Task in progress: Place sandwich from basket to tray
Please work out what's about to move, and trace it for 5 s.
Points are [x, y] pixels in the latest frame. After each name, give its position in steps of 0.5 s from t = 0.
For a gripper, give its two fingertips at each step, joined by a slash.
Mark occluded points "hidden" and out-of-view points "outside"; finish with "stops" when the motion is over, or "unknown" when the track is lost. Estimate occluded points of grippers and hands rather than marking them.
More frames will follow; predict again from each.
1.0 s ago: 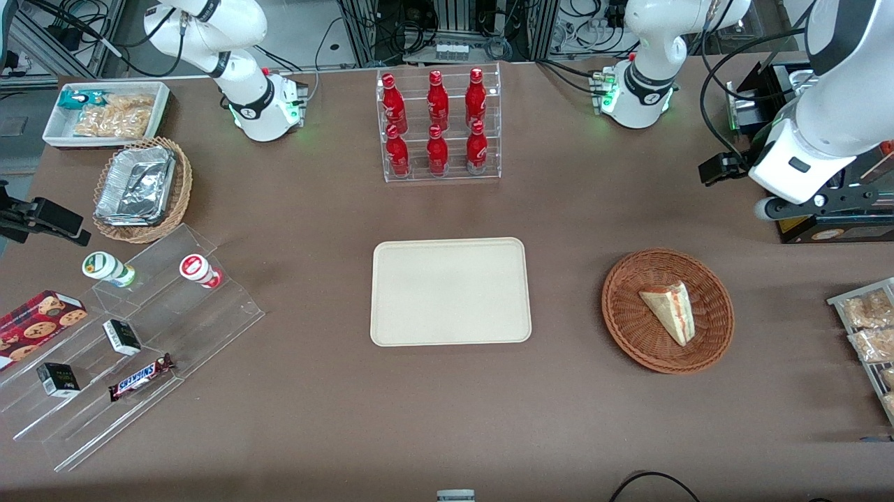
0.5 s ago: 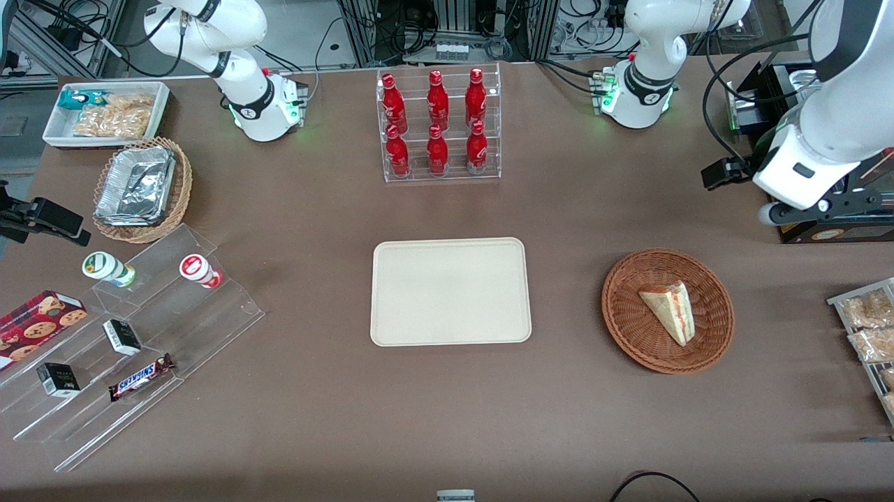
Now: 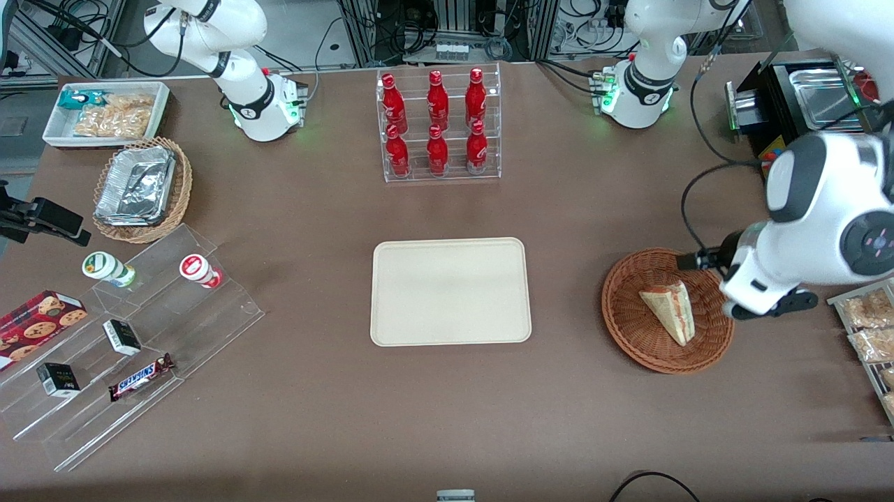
triangular sandwich: [670, 310] [670, 310] [670, 310] [670, 311] [668, 312] [659, 314] [580, 315] [494, 303] [458, 294] stops
gripper: [684, 261]/[731, 252] [652, 299]/[688, 283] [658, 299]/[691, 280] [657, 304]/[686, 283] [662, 298]/[671, 292] [660, 298]/[665, 295] [578, 291]/[585, 289] [481, 272]/[488, 271] [454, 269]/[464, 269] [452, 286]/[483, 282] [501, 307]/[544, 295]

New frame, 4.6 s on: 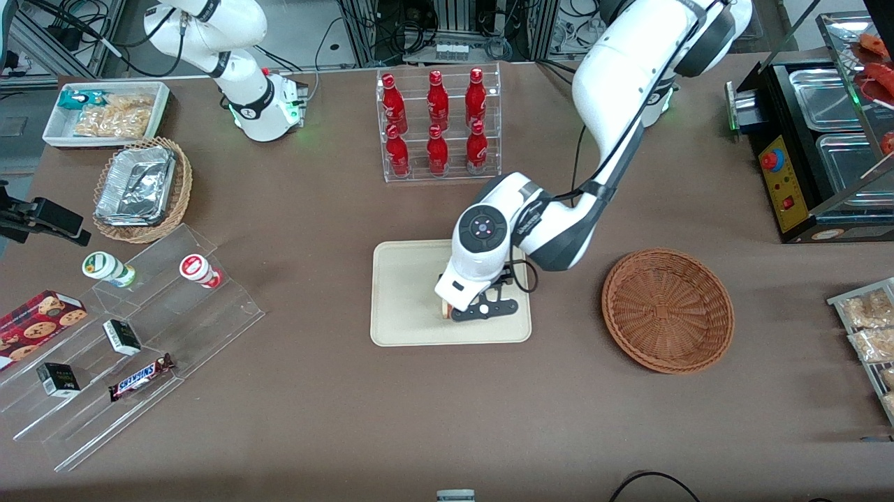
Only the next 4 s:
gripper: [456, 293]/[494, 287] [534, 309]/[578, 296] [671, 257]/[724, 250] [715, 201]/[773, 193] [735, 169]/[797, 162] [737, 169]/[799, 163] [745, 170]/[804, 164] [734, 169]/[793, 165] [736, 184]/[796, 180]

